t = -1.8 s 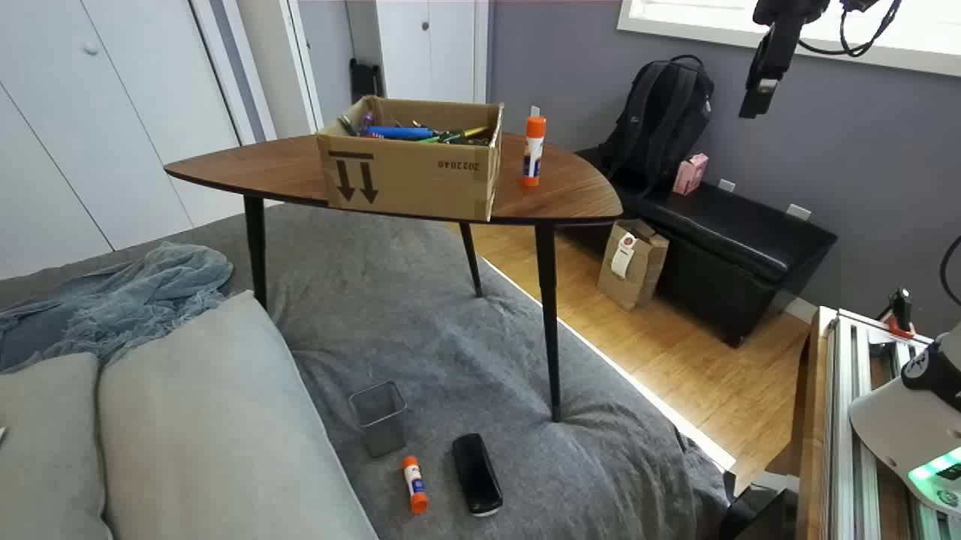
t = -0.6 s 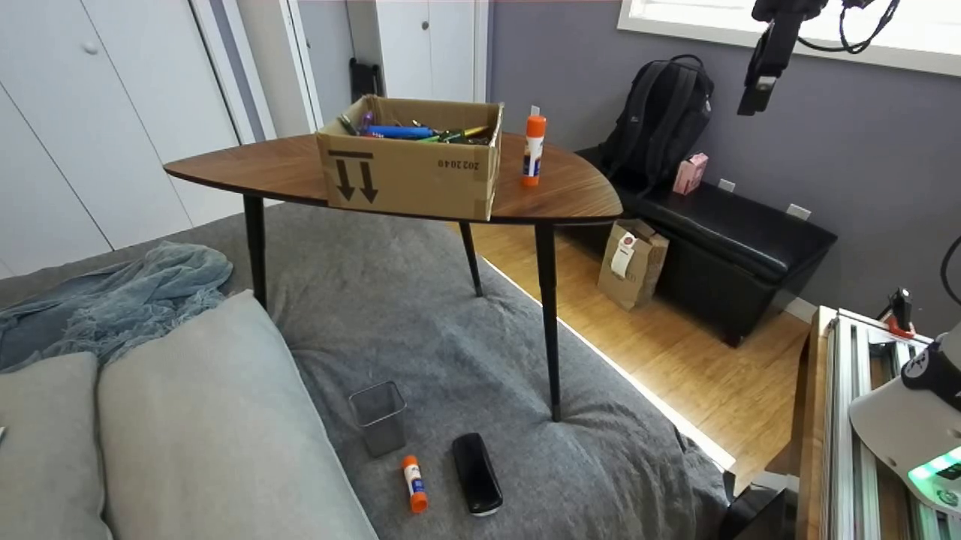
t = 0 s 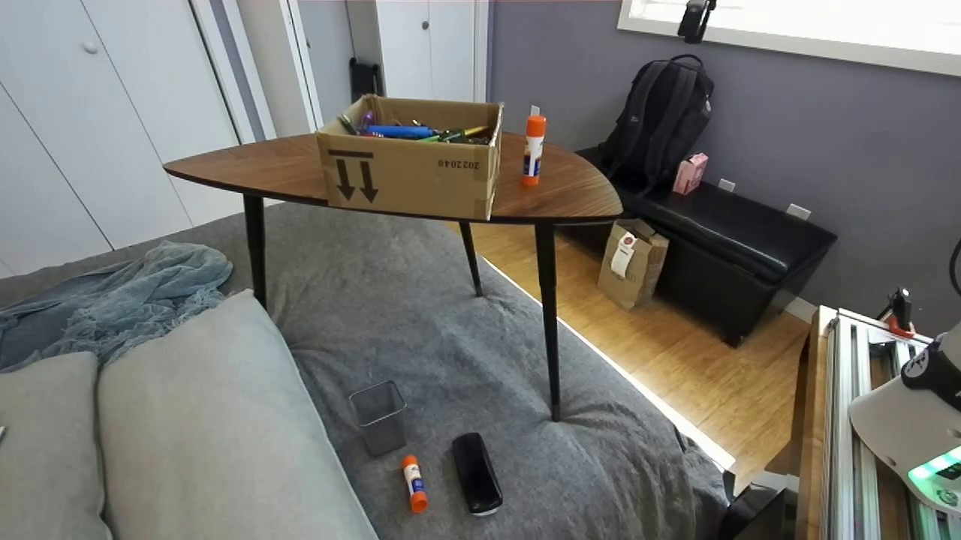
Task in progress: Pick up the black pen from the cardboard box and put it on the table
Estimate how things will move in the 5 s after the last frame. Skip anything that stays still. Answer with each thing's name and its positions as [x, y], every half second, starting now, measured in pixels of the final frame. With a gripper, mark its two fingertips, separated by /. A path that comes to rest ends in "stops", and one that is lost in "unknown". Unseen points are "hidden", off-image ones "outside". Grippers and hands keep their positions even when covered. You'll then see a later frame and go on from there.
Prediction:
gripper: [692, 44]/[686, 39] [606, 29]/[586, 26] [534, 55]/[511, 60] [529, 60]/[506, 66] [528, 61]/[505, 67] [505, 63]/[481, 71] [461, 79]/[436, 90] [444, 101]/[429, 110] [433, 103]/[422, 113] [422, 112]/[414, 118] [418, 119]/[410, 126]

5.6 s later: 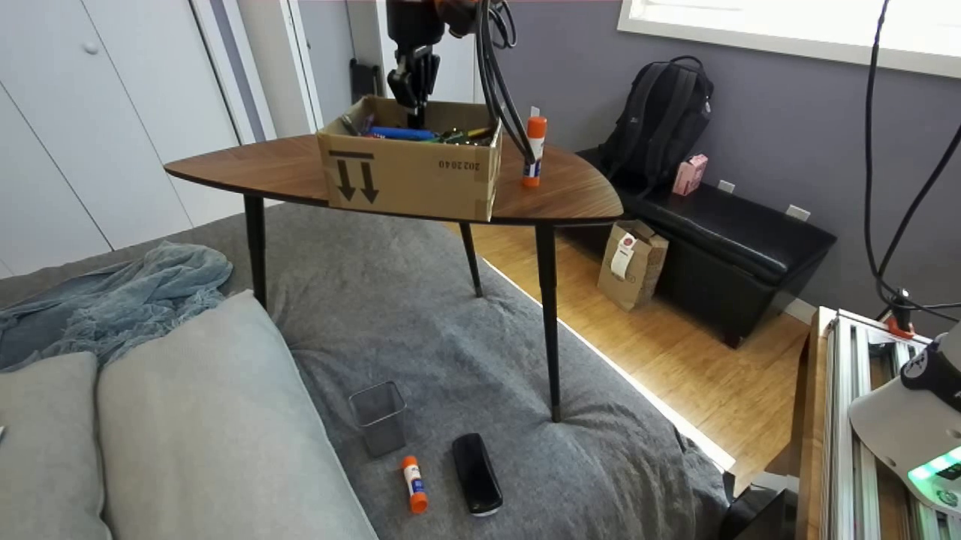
gripper: [417, 124]/[415, 126] [418, 109]/[417, 110] [412, 61]/[411, 61] [414, 71]/[410, 74] [416, 109]/[411, 114] [419, 123]/[415, 126] [422, 123]/[418, 126] [425, 121]/[421, 126] [424, 124]/[420, 128] stops

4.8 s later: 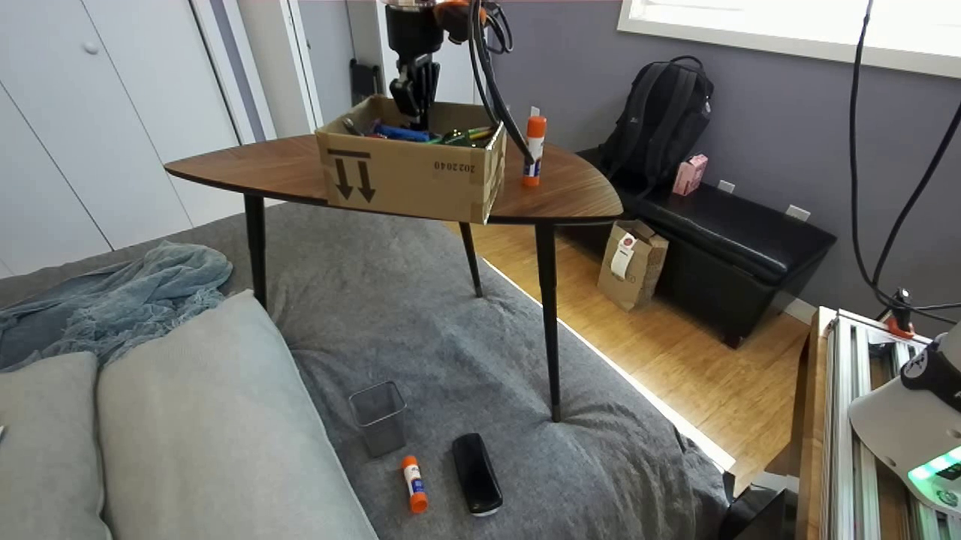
dark pen with silver tip: [446, 143] [443, 135] [440, 90] [452, 60] [493, 79] [510, 111] [523, 137] [527, 148] [526, 153] stops
gripper: [421, 131]/[417, 135] [415, 118]/[412, 121] [408, 66]/[404, 69] [422, 31]/[418, 33] [463, 58]/[459, 60] [490, 100]/[487, 102] [501, 126]/[497, 129] [505, 137]/[499, 142] [507, 119]/[487, 134] [503, 58]/[474, 74] outside/[451, 1]

